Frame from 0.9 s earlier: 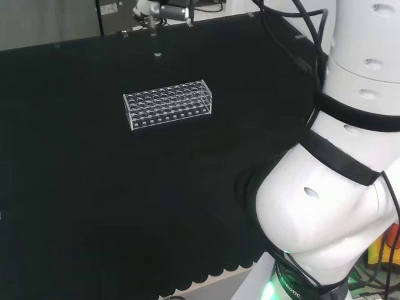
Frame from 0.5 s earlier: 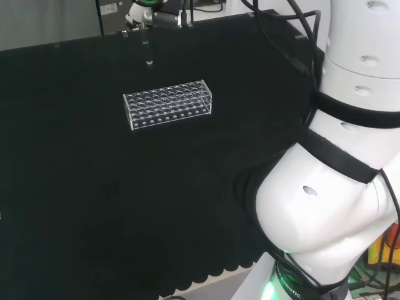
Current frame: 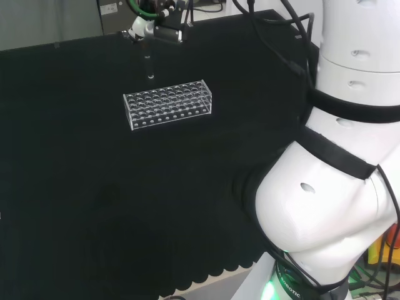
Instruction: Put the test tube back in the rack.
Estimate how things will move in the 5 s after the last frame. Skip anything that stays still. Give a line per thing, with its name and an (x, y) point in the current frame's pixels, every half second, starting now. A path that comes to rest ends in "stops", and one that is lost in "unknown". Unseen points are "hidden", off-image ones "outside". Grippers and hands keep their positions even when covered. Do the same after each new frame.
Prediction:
clear glass test tube: (148, 58) (149, 66) (148, 70) (146, 73) (144, 75) (144, 79) (145, 82) (146, 83) (148, 86) (149, 88) (148, 89)
robot's hand: (138, 36) (139, 45) (138, 50) (137, 52) (134, 55) (132, 58) (135, 62) (138, 63) (142, 65) (144, 68) (142, 70)

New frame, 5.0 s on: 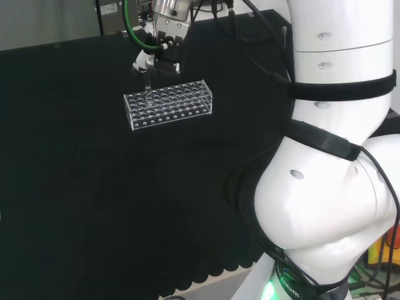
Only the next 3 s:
clear glass test tube: (148, 89) (148, 90) (149, 92) (150, 95) (150, 98) (148, 101) (147, 104)
robot's hand: (142, 70) (141, 71) (142, 73) (142, 74) (143, 81) (143, 87) (142, 91)

